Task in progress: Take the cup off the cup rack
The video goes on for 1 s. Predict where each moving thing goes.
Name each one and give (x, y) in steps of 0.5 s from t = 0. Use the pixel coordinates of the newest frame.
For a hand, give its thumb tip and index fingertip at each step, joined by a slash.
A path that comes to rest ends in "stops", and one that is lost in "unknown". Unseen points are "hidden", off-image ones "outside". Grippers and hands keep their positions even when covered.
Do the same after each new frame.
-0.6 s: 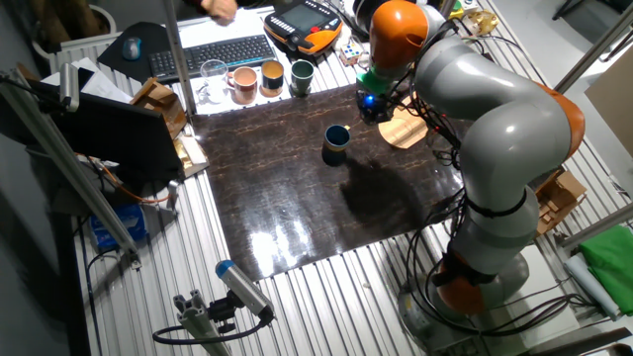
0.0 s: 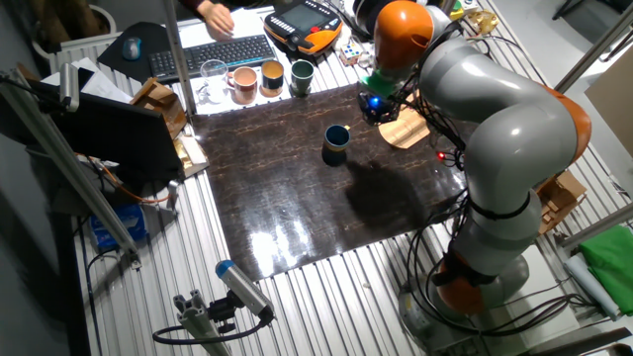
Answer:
human hand: (232, 24)/(231, 35) (247, 29)/(246, 39) (250, 41)/(246, 46)

